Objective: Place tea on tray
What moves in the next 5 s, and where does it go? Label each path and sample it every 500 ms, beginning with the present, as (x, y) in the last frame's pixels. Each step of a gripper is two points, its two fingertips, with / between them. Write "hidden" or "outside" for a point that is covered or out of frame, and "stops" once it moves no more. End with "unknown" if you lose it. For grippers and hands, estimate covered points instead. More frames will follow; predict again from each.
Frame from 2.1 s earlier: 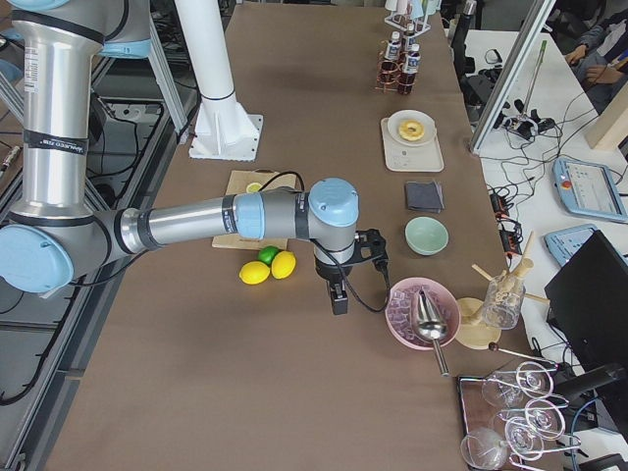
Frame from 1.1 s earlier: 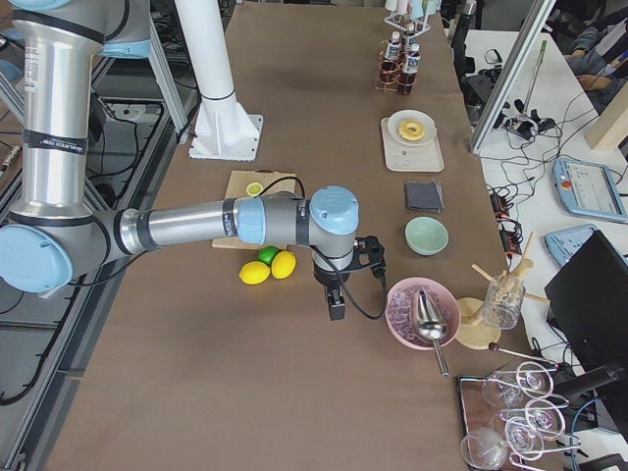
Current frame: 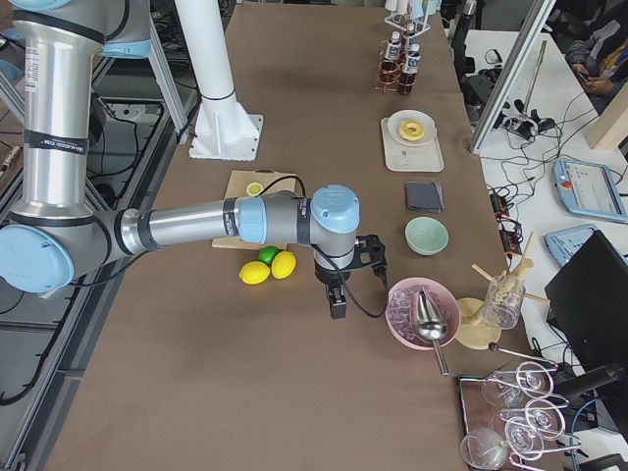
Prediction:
dark tea bottle with white cap: (391, 59) (391, 59) (391, 59) (391, 59) (391, 59) (391, 59) (391, 59) (391, 59) (391, 59) (390, 47) (390, 35)
robot's left gripper: outside outside outside outside (369, 5)/(367, 13) (385, 23)/(382, 33) (390, 33)/(387, 43) (394, 35)/(391, 44) (396, 37)/(394, 45) (398, 36)/(397, 40) (404, 17)/(403, 20)

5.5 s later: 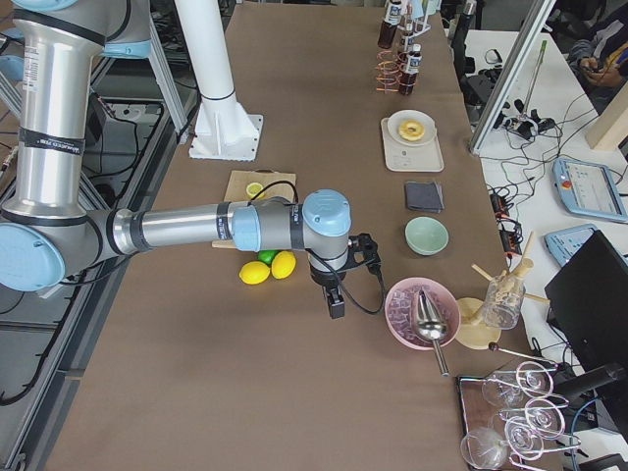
dark tea bottle with white cap: (390, 24) (370, 52) (351, 80) (333, 106) (331, 110) (329, 114) (328, 118) stops
robot's left gripper: outside/(397, 1) (374, 21)/(374, 23) (348, 61)/(348, 66) (338, 84)/(338, 88) (333, 92)/(333, 97) (331, 95)/(331, 100) (332, 96)/(331, 101) (334, 86)/(333, 97) (346, 61)/(344, 72) (357, 49)/(353, 59) (365, 38)/(360, 47)
robot's right gripper: (325, 281)/(335, 313) (326, 277)/(337, 309) (332, 267)/(344, 298) (330, 256)/(341, 287) (331, 249)/(343, 281) (336, 227)/(346, 258) (348, 201)/(355, 231) (355, 149)/(358, 176) (341, 101)/(338, 122) (334, 78)/(330, 95) (331, 75)/(327, 91)

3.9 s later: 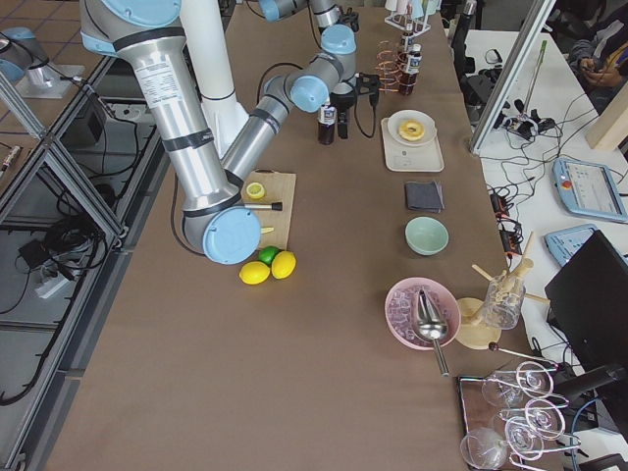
dark tea bottle with white cap: (327, 120) (327, 120) (327, 120) (327, 120) (327, 120) (327, 120) (327, 120) (327, 120) (329, 119) (344, 120) (371, 126)
robot's left gripper: (344, 67)/(342, 79) (354, 51)/(351, 61) (364, 41)/(359, 50) (366, 37)/(360, 46) (367, 38)/(362, 47) (368, 39)/(363, 48) (368, 39)/(363, 48) (368, 39)/(363, 48) (368, 38)/(363, 47) (366, 36)/(361, 44) (358, 13)/(353, 19)
robot's right gripper: (345, 113)/(344, 136) (334, 81)/(330, 100) (331, 74)/(327, 90) (333, 85)/(332, 98) (334, 92)/(334, 104) (332, 98)/(332, 103) (330, 99)/(330, 104) (331, 97)/(331, 105) (331, 98)/(331, 103) (346, 94)/(346, 100) (381, 104)/(383, 109)

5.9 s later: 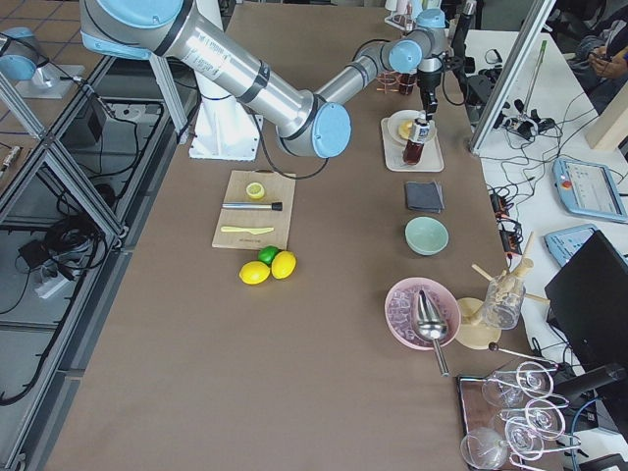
robot's left gripper: outside/(349, 3) outside/(349, 3) outside/(349, 3) outside/(349, 4) outside/(350, 5) outside/(349, 5) outside/(348, 5) outside/(348, 2) outside outside outside
robot's right gripper: (426, 115)/(428, 120) (426, 117)/(428, 122) (425, 115)/(428, 123) (426, 99)/(432, 114) (417, 109)/(424, 127) (384, 183)/(396, 207) (344, 258)/(359, 287) (326, 284)/(338, 316) (326, 294)/(337, 326) stops

